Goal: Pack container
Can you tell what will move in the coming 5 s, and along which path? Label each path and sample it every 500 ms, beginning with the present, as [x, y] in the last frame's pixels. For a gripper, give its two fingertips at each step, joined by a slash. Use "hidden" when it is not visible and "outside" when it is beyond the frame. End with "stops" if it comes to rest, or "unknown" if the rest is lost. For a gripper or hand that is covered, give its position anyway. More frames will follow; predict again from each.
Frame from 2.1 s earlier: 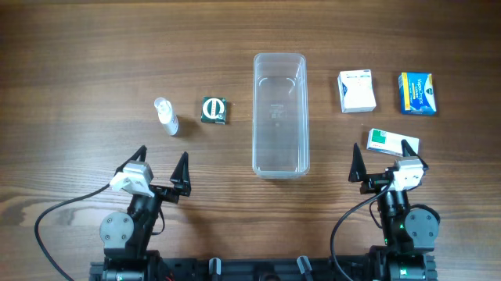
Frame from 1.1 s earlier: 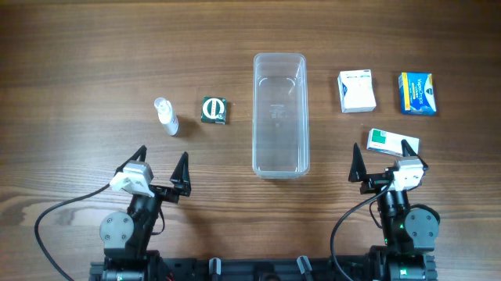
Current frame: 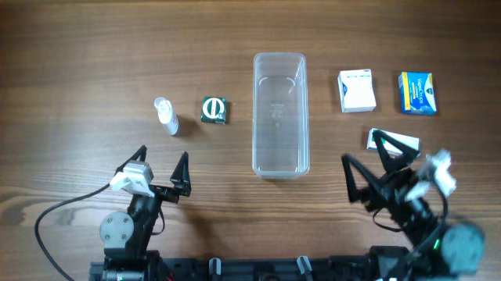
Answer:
white medicine box: [357, 91] [357, 91] [357, 91] [357, 91] [357, 91] [358, 93] [332, 94] [303, 95] [281, 97] [277, 102] [277, 102]
robot's right gripper: [347, 153]/[375, 131] [347, 69]/[384, 74] [348, 90]/[384, 90] [338, 91]/[373, 89] [337, 92]/[371, 89] [343, 92]/[367, 90] [297, 90]/[322, 89] [269, 93]/[293, 94] [266, 93]/[295, 94] [359, 39]/[403, 45] [415, 68]/[453, 67]

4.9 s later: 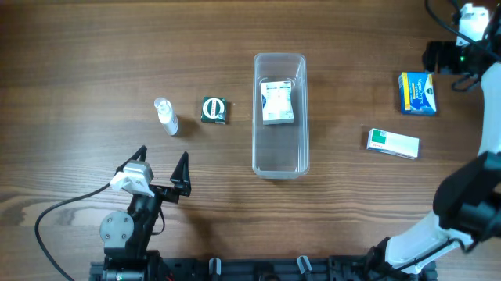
blue and yellow VapoDrops box: [417, 94] [417, 94] [417, 94] [406, 72] [395, 50] [351, 63] [299, 84] [277, 93] [274, 89] stops
robot's right gripper: [425, 57]/[467, 56] [403, 81]/[438, 83] [401, 86]/[433, 89] [403, 93]/[432, 96] [409, 39]/[433, 47] [273, 79]/[300, 78] [265, 87]/[292, 87] [264, 86]/[293, 86] [264, 75]/[300, 74] [410, 114]/[431, 150] [405, 125]/[399, 161]

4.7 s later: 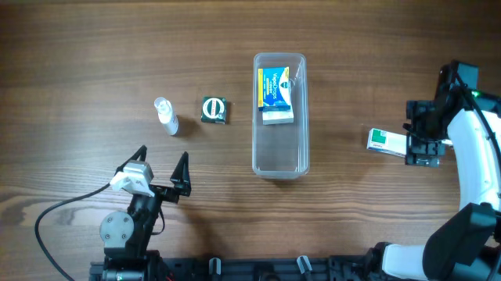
slim white and green box: [393, 144] [391, 147] [390, 150] [389, 152] [394, 149] [345, 102] [295, 75] [278, 74] [268, 64] stops
robot's right gripper: [409, 121]/[408, 159] [400, 135]/[395, 169] [399, 142]/[395, 174] [395, 148]/[392, 168] [398, 153]/[397, 166] [343, 64]/[357, 72] [278, 74]/[298, 74] [285, 80]/[303, 80] [264, 62]/[302, 57] [264, 77]/[297, 64] [260, 79]/[291, 65]

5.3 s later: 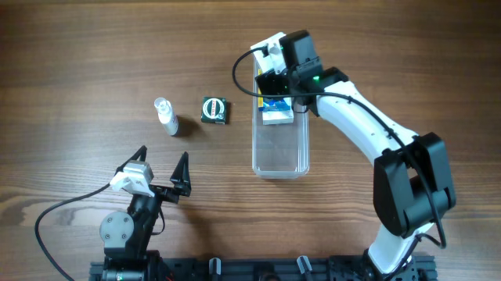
slim white and green box: [268, 67] [268, 69] [269, 72] [280, 74] [288, 92] [286, 128] [285, 141] [284, 148] stops
robot's left gripper: [145, 148]/[184, 154] [145, 148]/[184, 154] [145, 148]/[184, 154] [145, 148]/[184, 154] [145, 148]/[184, 154] [145, 148]/[184, 154] [145, 148]/[184, 154] [145, 148]/[184, 154] [145, 148]/[184, 154] [147, 147]/[186, 154] [137, 133]/[182, 143]
robot's right gripper: [260, 83]/[289, 67] [259, 82]/[285, 66] [263, 83]/[287, 69] [270, 79]/[285, 72] [299, 110]/[316, 108] [281, 135]/[298, 136] [272, 135]/[309, 137] [381, 79]/[416, 106] [444, 93]/[467, 130] [460, 88]/[476, 128] [460, 88]/[476, 128]

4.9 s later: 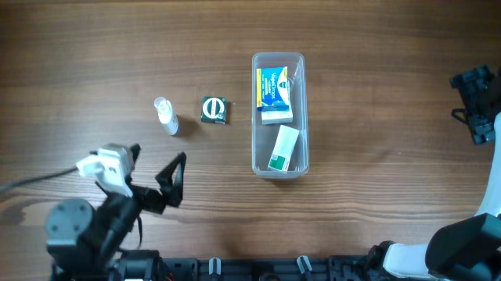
small dark green box with white ring: [214, 110] [214, 110] [214, 110] [214, 110] [214, 110] [214, 110] [219, 102] [253, 106] [290, 134] [284, 139] [275, 142]
robot's left gripper: [139, 144]/[182, 152] [202, 84]/[246, 93] [203, 92]/[242, 90] [196, 100]/[233, 98] [199, 107]/[233, 108] [200, 113]/[232, 115] [205, 115]/[225, 116] [265, 113]/[290, 118] [279, 133]/[303, 136] [272, 138]/[297, 140] [270, 143]/[296, 146]

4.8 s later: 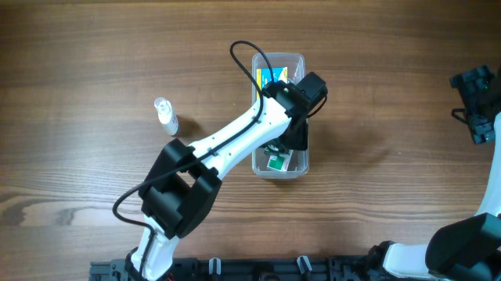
small white bottle: [166, 116] [166, 116] [166, 116] [166, 116] [166, 116] [165, 117] [164, 118] [167, 117] [173, 117] [175, 117] [227, 112]
robot's left gripper: [269, 143]/[296, 145] [273, 139]/[301, 143] [190, 95]/[234, 87] [140, 98]/[182, 95] [149, 111]/[188, 109] [159, 119]/[196, 115] [148, 120]/[183, 114] [160, 118]/[183, 114] [165, 118]/[179, 115] [169, 118]/[181, 115] [208, 104]/[220, 104]

